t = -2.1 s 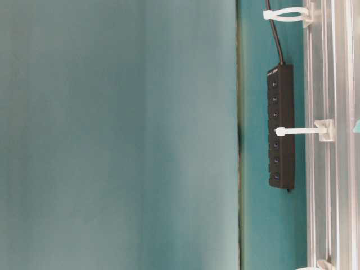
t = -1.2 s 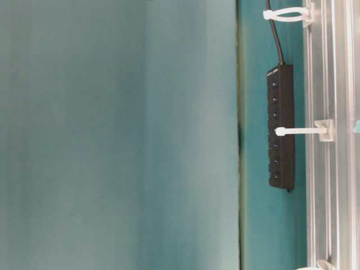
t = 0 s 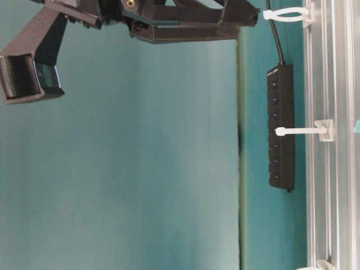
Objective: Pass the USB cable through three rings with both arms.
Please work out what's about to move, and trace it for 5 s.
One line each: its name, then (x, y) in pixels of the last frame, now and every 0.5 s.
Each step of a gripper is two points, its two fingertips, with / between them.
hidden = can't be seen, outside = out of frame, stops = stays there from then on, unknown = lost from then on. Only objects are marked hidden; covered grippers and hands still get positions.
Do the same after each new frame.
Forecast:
right gripper: (259, 12)/(255, 22) (270, 7)/(267, 17) (297, 31)/(294, 39) (332, 36)/(314, 51) (358, 25)/(323, 51) (359, 25)/(344, 51) (359, 28)/(353, 54) (359, 32)/(359, 55) (359, 38)/(359, 55) (359, 46)/(359, 55) (359, 52)/(359, 55)

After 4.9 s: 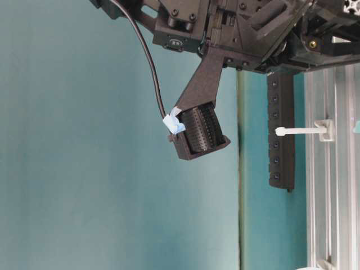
black USB cable: hidden hidden hidden (232, 25) hidden hidden (295, 7) (292, 18) (289, 28) (291, 27) (288, 32)
right gripper: (359, 52)/(359, 55) (333, 40)/(332, 42) (283, 18)/(280, 19) (243, 0)/(239, 0) outside outside outside (298, 0)/(295, 0) (300, 0)/(296, 1) (301, 0)/(298, 0) (302, 2)/(299, 4)
left gripper: outside outside outside outside outside outside outside outside outside (209, 169)/(196, 167) (243, 97)/(234, 94)

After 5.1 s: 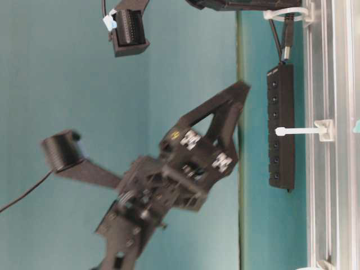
black USB cable: (288, 33) (287, 34) (287, 33) (286, 33) (287, 33) (290, 37) (267, 45) (252, 44) stops
right gripper: (302, 2)/(299, 5) (302, 3)/(299, 6) (302, 4)/(299, 7) (302, 5)/(299, 8) (303, 5)/(297, 7) (294, 0)/(289, 2) (277, 6)/(265, 7) (271, 33)/(246, 41) (267, 53)/(245, 57) (263, 59)/(250, 63) (268, 56)/(261, 61)
left gripper: (248, 85)/(241, 82) (275, 48)/(268, 46) (290, 36)/(282, 34) (303, 29)/(292, 28) (302, 31)/(295, 28) (304, 51)/(298, 47) (269, 67)/(262, 63) (246, 68)/(239, 63) (246, 68)/(239, 63) (247, 68)/(239, 63) (248, 87)/(228, 87)

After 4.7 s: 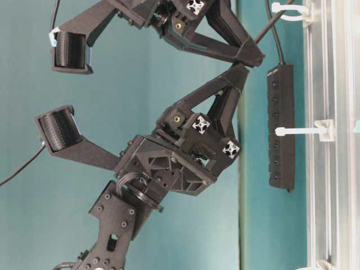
black USB cable: (253, 44) (254, 46) (269, 47) (284, 48) (296, 58) (308, 69) (309, 75) (307, 77) (301, 84) stops
right gripper: (263, 60)/(254, 65) (271, 53)/(266, 58) (290, 43)/(285, 49) (308, 34)/(304, 39) (320, 54)/(316, 60) (332, 75)/(328, 80) (334, 89)/(330, 94) (331, 94)/(327, 100) (323, 107)/(319, 114) (324, 110)/(320, 117) (323, 114)/(319, 120)
left gripper: (247, 69)/(239, 64) (248, 101)/(220, 105) (220, 160)/(197, 156) (191, 219)/(174, 207) (190, 235)/(174, 222) (189, 251)/(173, 237) (191, 251)/(175, 237) (195, 250)/(179, 236) (209, 240)/(193, 229) (271, 194)/(251, 189) (304, 159)/(279, 156)

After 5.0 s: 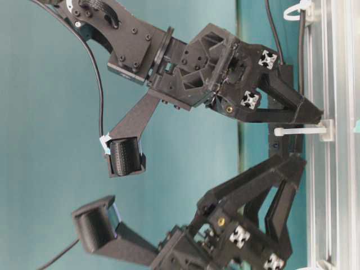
black USB cable: (301, 86) (300, 86) (301, 86) (302, 87) (301, 91) (298, 96) (296, 109) (296, 117) (296, 118) (296, 120) (295, 121)
right gripper: (323, 114)/(319, 120) (322, 118)/(317, 124) (323, 117)/(318, 124) (324, 117)/(319, 124) (319, 109)/(312, 113) (311, 96)/(301, 96) (279, 120)/(268, 119) (257, 159)/(250, 155) (263, 194)/(251, 184) (259, 187)/(253, 194) (263, 187)/(258, 194)
left gripper: (304, 159)/(279, 156) (314, 147)/(293, 147) (313, 147)/(297, 146) (312, 147)/(301, 145) (309, 160)/(300, 156) (303, 181)/(295, 176) (277, 205)/(269, 200) (240, 217)/(232, 211) (227, 219)/(219, 213) (237, 226)/(225, 221) outside

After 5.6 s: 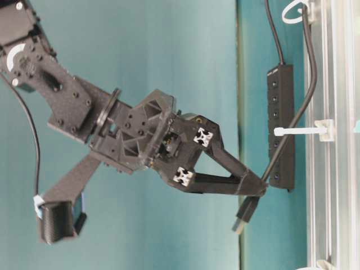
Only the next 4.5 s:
black USB cable: (294, 123) (317, 125) (318, 131) (318, 134) (318, 132) stops
right gripper: (268, 187)/(263, 194) (307, 193)/(304, 200) (321, 208)/(318, 216) (324, 226)/(321, 234) (322, 250)/(318, 258) (321, 261)/(317, 269) (320, 262)/(315, 269) (319, 262)/(314, 269) stops

